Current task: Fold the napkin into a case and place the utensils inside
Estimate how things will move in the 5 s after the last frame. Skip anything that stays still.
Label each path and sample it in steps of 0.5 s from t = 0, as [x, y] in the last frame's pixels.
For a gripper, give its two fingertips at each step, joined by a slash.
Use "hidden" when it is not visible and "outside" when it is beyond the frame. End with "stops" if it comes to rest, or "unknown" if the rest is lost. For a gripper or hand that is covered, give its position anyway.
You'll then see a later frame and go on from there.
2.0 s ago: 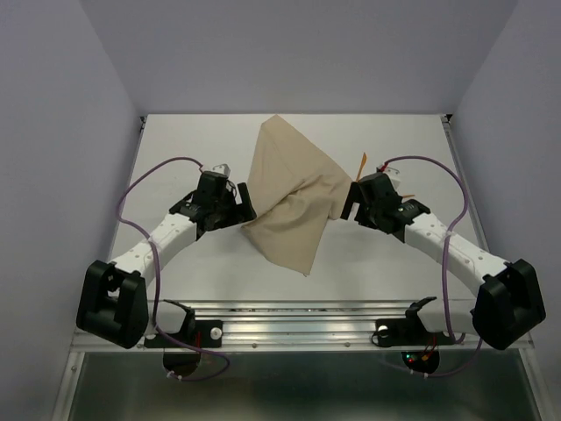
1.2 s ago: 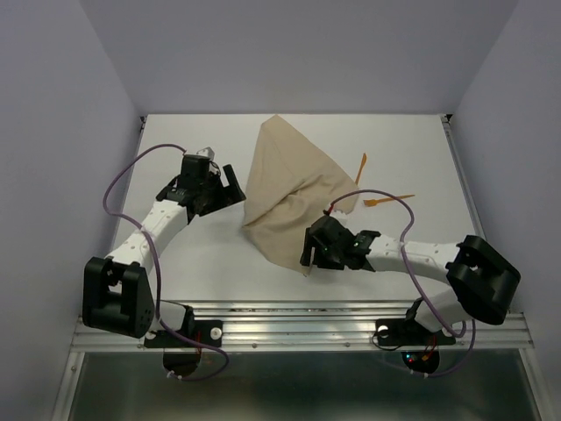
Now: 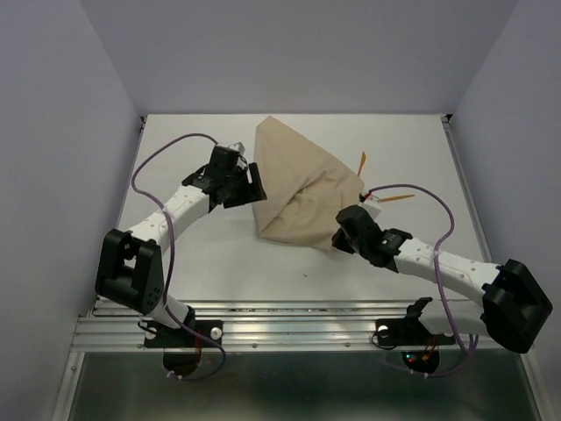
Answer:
beige cloth napkin: [304, 188] [312, 198] [312, 198] [312, 198] [293, 156] [273, 162] [273, 185] stops
orange plastic knife: [359, 173] [359, 172] [359, 172] [359, 172] [359, 173] [359, 173] [359, 173] [359, 173] [360, 173] [372, 175] [407, 183]
robot's left gripper: [246, 202]/[266, 197] [282, 183]/[302, 183] [304, 188]/[311, 189] [299, 183]/[299, 183] [212, 92]/[212, 92] [208, 181]/[209, 180] [204, 219]/[214, 214] [203, 229]/[214, 222] [203, 228]/[214, 221] stops
robot's right gripper: [335, 236]/[335, 236] [350, 260]/[350, 260] [351, 261]/[351, 261] [353, 260]/[353, 260] [345, 139]/[345, 139] [353, 176]/[354, 176] [349, 216]/[360, 220] [368, 203]/[371, 204] [355, 173]/[364, 177] [373, 176]/[373, 176] [401, 189]/[410, 194]

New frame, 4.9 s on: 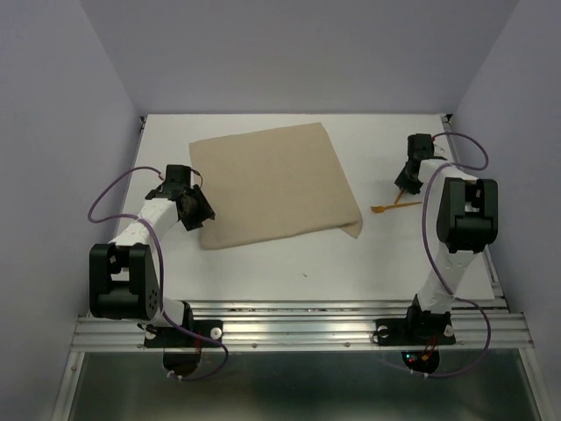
beige cloth napkin: [273, 185] [273, 185] [273, 185] [273, 185] [273, 185] [276, 177] [277, 175] stops
robot's left gripper: [202, 224]/[213, 218] [202, 224]/[213, 218] [198, 240]/[208, 231] [199, 249]/[208, 241] [208, 241]/[208, 241] [208, 191]/[208, 191] [209, 180]/[221, 171] [211, 181]/[217, 177] [218, 196]/[229, 191] [219, 195]/[224, 193] [222, 192]/[229, 189]
robot's right gripper: [403, 188]/[408, 191] [390, 189]/[400, 195] [355, 224]/[368, 229] [351, 231]/[363, 237] [350, 230]/[352, 231] [357, 228]/[357, 228] [352, 219]/[352, 219] stops

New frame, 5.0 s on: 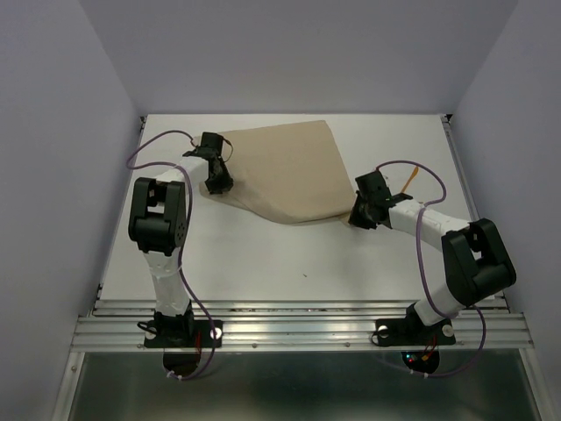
beige cloth napkin: [280, 173] [280, 173] [281, 172] [282, 171] [282, 170] [278, 174] [275, 182] [276, 192] [276, 194] [279, 190] [283, 185]
robot's left gripper: [222, 192]/[229, 189] [221, 191]/[232, 186] [227, 186]/[227, 186] [226, 184]/[226, 184] [222, 172]/[222, 172] [216, 209]/[216, 209] [206, 234]/[206, 234] [199, 250]/[213, 238] [209, 229]/[218, 222] [217, 214]/[225, 208] [225, 190]/[235, 184]
robot's right gripper: [352, 222]/[352, 222] [352, 222]/[352, 222] [353, 224]/[353, 224] [355, 225]/[355, 225] [355, 225]/[355, 225] [356, 228]/[356, 228] [360, 227]/[360, 227] [362, 236]/[370, 238] [343, 208]/[348, 209] [322, 178]/[327, 180] [336, 173]/[341, 175]

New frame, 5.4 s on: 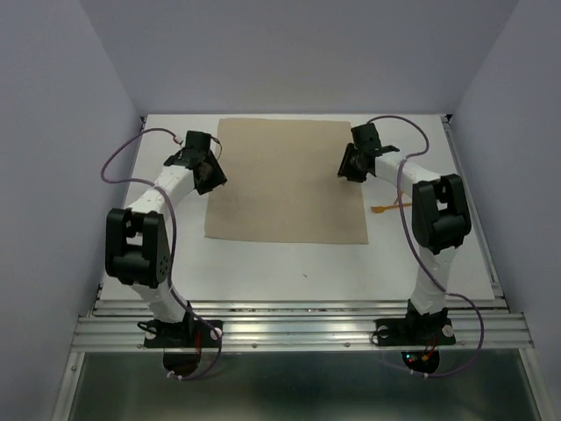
robot's left gripper: [212, 189]/[222, 184] [203, 245]/[216, 235] [211, 229]/[214, 227] [212, 230]/[212, 230] stops
robot's right gripper: [340, 175]/[348, 177] [347, 188]/[355, 191] [348, 194]/[356, 197] [362, 223]/[373, 229] [356, 232]/[365, 238] [352, 230]/[358, 234] [354, 230]/[367, 236] [351, 233]/[364, 238] [357, 237]/[357, 237] [365, 249]/[365, 249] [355, 249]/[367, 254]

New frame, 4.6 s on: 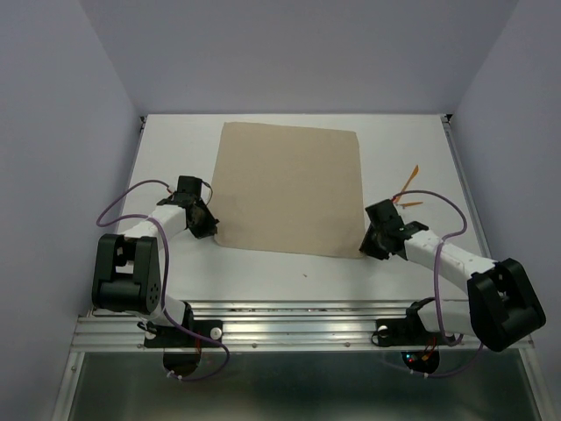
robot's right gripper: [363, 250]/[367, 252] [354, 249]/[364, 254] [345, 247]/[348, 248] [356, 252]/[356, 252] [363, 253]/[372, 258] [353, 258]/[366, 267] [342, 247]/[351, 257] [335, 237]/[346, 244] [337, 236]/[342, 238] [349, 245]/[349, 245] [364, 253]/[364, 253]

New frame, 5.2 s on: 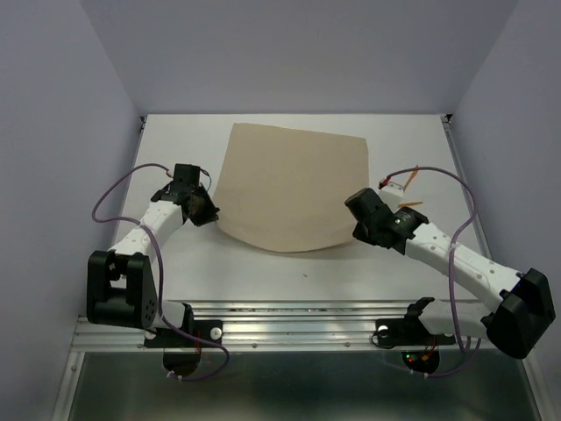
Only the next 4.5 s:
beige cloth napkin: [293, 188] [288, 164] [282, 152] [282, 183] [281, 221] [284, 226] [288, 214] [288, 211] [284, 197] [283, 203]
robot's left gripper: [217, 218]/[217, 218] [209, 149]/[209, 149] [157, 86]/[157, 86] [133, 120]/[133, 120] [186, 148]/[186, 148] [208, 167]/[208, 167] [212, 155]/[212, 155] [213, 145]/[213, 145] [219, 131]/[219, 131] [213, 161]/[213, 161]
robot's right gripper: [363, 231]/[363, 231] [371, 151]/[371, 151] [431, 84]/[431, 84] [453, 93]/[453, 93] [382, 134]/[382, 134] [365, 142]/[365, 142] [359, 135]/[359, 135] [359, 135]/[359, 135] [363, 126]/[363, 126] [366, 160]/[366, 160]

